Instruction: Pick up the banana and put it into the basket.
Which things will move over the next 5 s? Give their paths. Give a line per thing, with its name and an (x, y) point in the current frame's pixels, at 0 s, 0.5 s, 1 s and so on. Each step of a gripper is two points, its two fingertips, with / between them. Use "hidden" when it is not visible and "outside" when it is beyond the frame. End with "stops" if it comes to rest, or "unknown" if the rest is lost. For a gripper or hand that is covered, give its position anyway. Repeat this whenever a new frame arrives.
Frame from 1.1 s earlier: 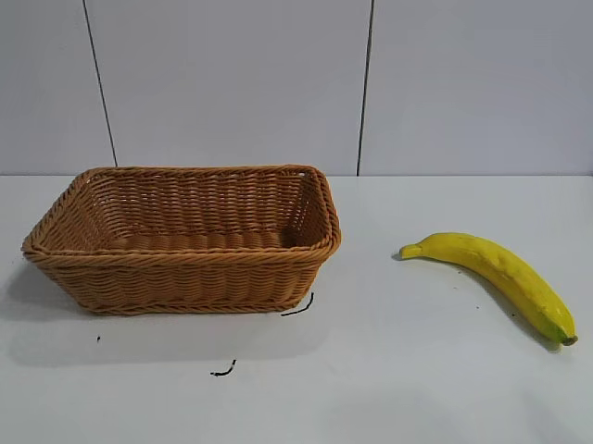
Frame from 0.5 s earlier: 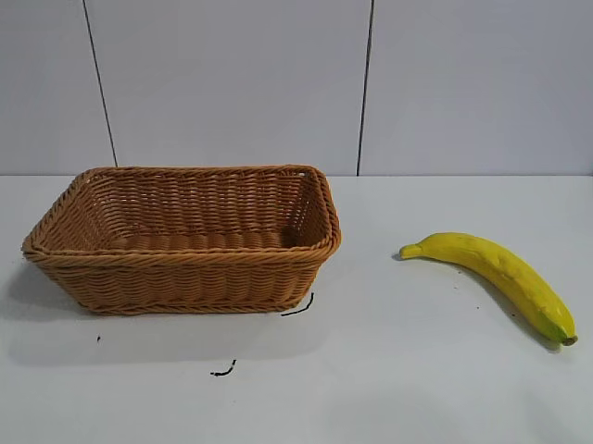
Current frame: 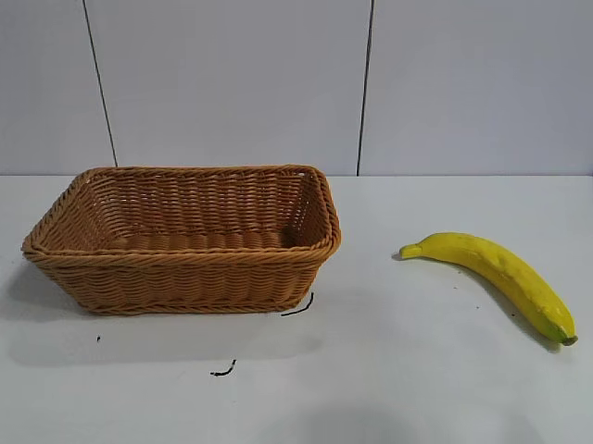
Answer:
yellow banana: (502, 276) (502, 276) (502, 276) (502, 276) (502, 276) (504, 249) (494, 189) (396, 93) (208, 81) (193, 151) (195, 209)
black robot gripper: outside outside (508, 193)/(586, 172) (486, 248)/(561, 226) (471, 291)/(543, 270) (483, 272)/(538, 253) (486, 209)/(526, 190) (387, 114)/(427, 96) (199, 102)/(235, 88) (183, 177)/(220, 163) (184, 197)/(232, 174)

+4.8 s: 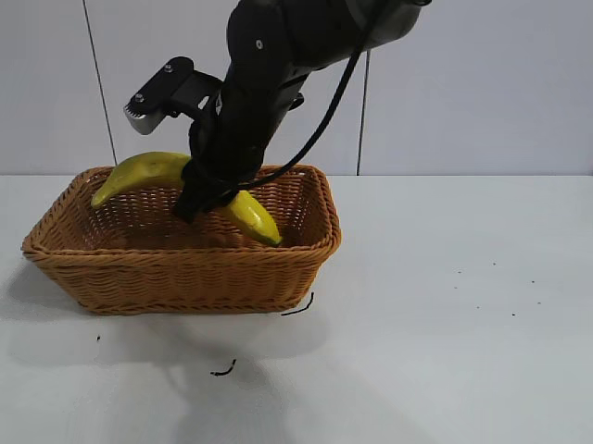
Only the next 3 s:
yellow banana: (193, 191) (197, 228) (199, 241) stops
black robot gripper: (183, 220)/(220, 205) (186, 172)/(246, 139) (266, 117)/(341, 93) (422, 111)/(502, 103) (450, 171)/(536, 173) (464, 212)/(555, 219) outside

